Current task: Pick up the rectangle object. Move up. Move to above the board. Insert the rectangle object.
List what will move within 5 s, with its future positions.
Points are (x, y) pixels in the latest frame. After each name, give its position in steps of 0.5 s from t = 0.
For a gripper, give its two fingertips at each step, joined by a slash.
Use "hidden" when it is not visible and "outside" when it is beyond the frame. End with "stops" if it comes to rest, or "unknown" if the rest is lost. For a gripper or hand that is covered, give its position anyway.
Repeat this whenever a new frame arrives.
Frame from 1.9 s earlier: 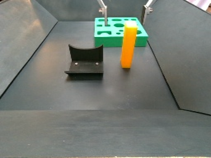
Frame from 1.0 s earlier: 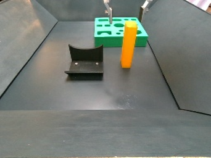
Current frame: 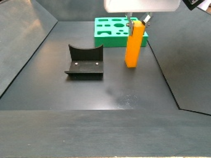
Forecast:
orange rectangular block: (135, 44) (135, 44) (133, 43) (136, 31) (134, 22) (132, 13) (131, 6) hidden hidden (118, 3) (119, 5)
gripper: (130, 35)/(141, 34) (130, 34)/(141, 34) (129, 34)/(139, 33) (131, 19)/(143, 19) (130, 1)/(142, 1) outside outside outside outside outside outside

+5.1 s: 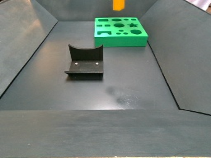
orange rectangular block: (119, 5) (117, 6) (116, 6) (113, 7) (110, 8) (105, 8) (104, 9) stops

